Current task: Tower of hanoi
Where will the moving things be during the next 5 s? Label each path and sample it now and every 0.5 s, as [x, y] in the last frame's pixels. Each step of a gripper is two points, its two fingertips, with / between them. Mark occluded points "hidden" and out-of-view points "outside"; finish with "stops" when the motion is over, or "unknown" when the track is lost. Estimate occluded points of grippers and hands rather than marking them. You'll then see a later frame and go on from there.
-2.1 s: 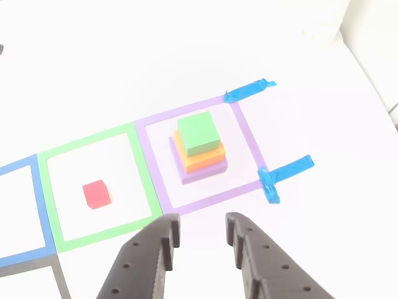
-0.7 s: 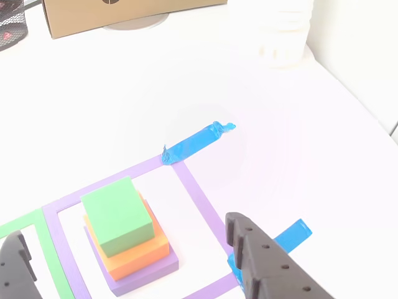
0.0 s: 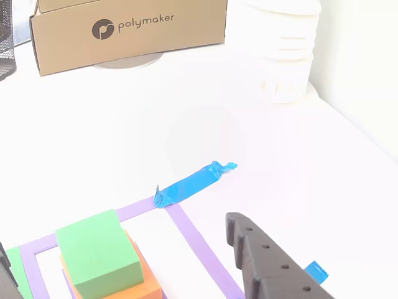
green cube: [101, 257] [135, 245] [150, 241] [166, 238] [179, 235] [183, 236] stops
orange block: [112, 279] [143, 272] [157, 269] [172, 266] [184, 264] [187, 266] [196, 270] [223, 267] [243, 227] [291, 222] [346, 232]
robot gripper: [0, 242]/[231, 214] [0, 238]/[231, 214] [20, 232]/[231, 214] [40, 227]/[231, 214] [63, 222]/[231, 214] [102, 218]/[232, 214] [132, 215]/[233, 214] stops

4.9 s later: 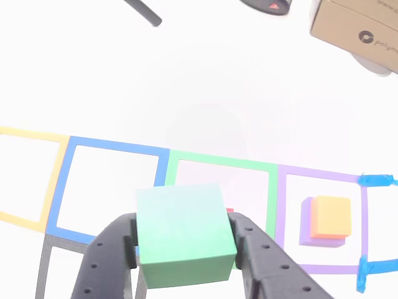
green cube: [185, 236] [185, 236] [185, 236] [185, 236] [185, 237] [183, 240] [135, 231] [75, 203] [74, 148] [25, 160] hidden
red cube: [221, 222] [320, 293] [344, 289] [377, 291] [395, 296] [396, 297] [333, 276] [236, 227] [182, 147] [136, 141] [121, 208]
orange block: [330, 217] hidden hidden hidden hidden hidden hidden [376, 214] [298, 131] [264, 103] [294, 158]
robot gripper: [132, 215]/[233, 214] [132, 215]/[233, 214] [132, 215]/[233, 214] [132, 215]/[233, 214] [116, 217]/[232, 214] [74, 221]/[232, 214] [99, 219]/[231, 214] [159, 215]/[231, 214] [168, 215]/[231, 214] [133, 215]/[231, 214] [81, 221]/[231, 214]

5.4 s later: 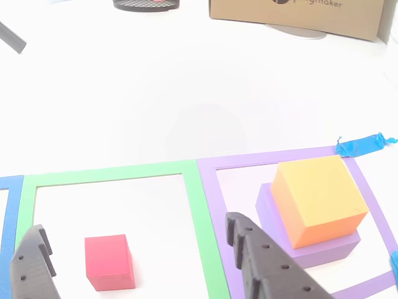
green cube: hidden hidden hidden hidden hidden hidden hidden hidden [2, 224] [27, 229] [76, 217]
red cube: [109, 262] [129, 251] [163, 239] [174, 232] [179, 226] [184, 223] [191, 221] [197, 220] stops
orange block: [318, 201] [370, 188] [389, 183] [392, 177] [393, 172] [394, 165] [395, 157] [396, 150] [396, 170] [394, 215] [393, 233]
robot gripper: [39, 226]/[231, 214] [47, 224]/[231, 214] [62, 221]/[231, 214] [77, 219]/[231, 214] [92, 217]/[231, 214] [112, 216]/[232, 214] [137, 216]/[234, 214] [157, 215]/[235, 214] stops

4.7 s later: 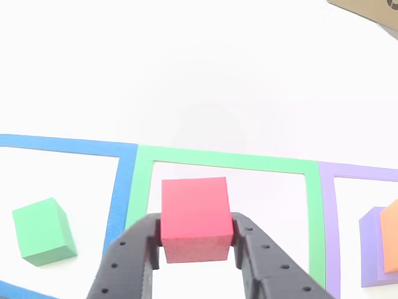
green cube: [44, 232] [97, 207] [150, 181] [174, 210] [185, 251] [192, 258] [191, 256] [187, 255] [184, 254] [147, 222] [102, 181]
red cube: [197, 220] [197, 220] [197, 220] [197, 220] [197, 220] [197, 220] [194, 221] [190, 222] [187, 224] [146, 200] [96, 170]
orange block: [394, 235] [392, 232] [391, 229] hidden hidden hidden hidden hidden hidden hidden [341, 184]
robot gripper: [157, 215]/[235, 214] [157, 215]/[235, 214] [157, 215]/[235, 214] [157, 215]/[235, 214] [157, 215]/[235, 214] [157, 215]/[235, 214] [145, 215]/[234, 214] [124, 216]/[233, 214] [104, 217]/[232, 214] [136, 217]/[231, 214] [181, 217]/[231, 214]

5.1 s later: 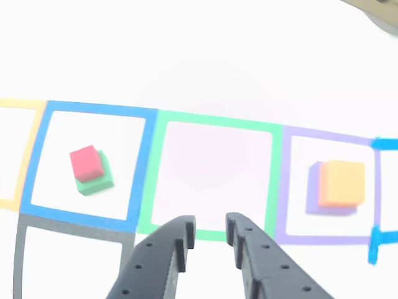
green cube: [93, 173] [59, 212] [12, 227] hidden hidden hidden hidden hidden hidden hidden hidden
red cube: [86, 164] [52, 205] [3, 222] hidden hidden hidden hidden hidden hidden hidden hidden
orange block: [341, 184] [254, 181] [193, 149] [142, 201] [100, 260] [118, 250] [136, 239] [159, 236] [162, 231] [172, 217] [172, 217]
robot gripper: [190, 217]/[231, 214] [190, 217]/[231, 214] [165, 215]/[231, 214] [39, 226]/[231, 214] [0, 237]/[231, 214] [0, 237]/[231, 214] [0, 237]/[231, 214] [8, 235]/[231, 214] [50, 223]/[231, 214] [106, 216]/[235, 214] [106, 216]/[235, 214]

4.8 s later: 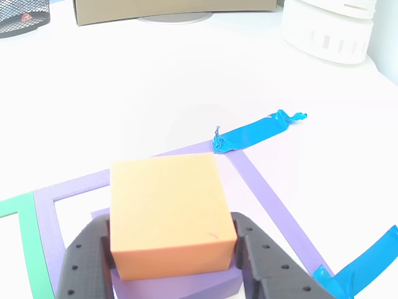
green cube: hidden hidden [11, 252] [34, 223] [43, 203] [5, 219] hidden hidden hidden [4, 254] [80, 161]
red cube: hidden hidden [3, 249] [25, 216] [35, 194] [1, 209] hidden hidden hidden hidden [93, 128]
orange block: [172, 217] [172, 217] [172, 217] [172, 217] [172, 217] [172, 217] [172, 217] [172, 217] [163, 248] [166, 263] [209, 178]
robot gripper: [106, 216]/[235, 214] [106, 216]/[235, 214] [106, 216]/[235, 214] [106, 216]/[235, 214] [106, 216]/[235, 214] [106, 216]/[235, 214] [106, 216]/[235, 214] [106, 216]/[235, 214] [71, 220]/[232, 214] [136, 216]/[231, 214] [183, 216]/[231, 214]

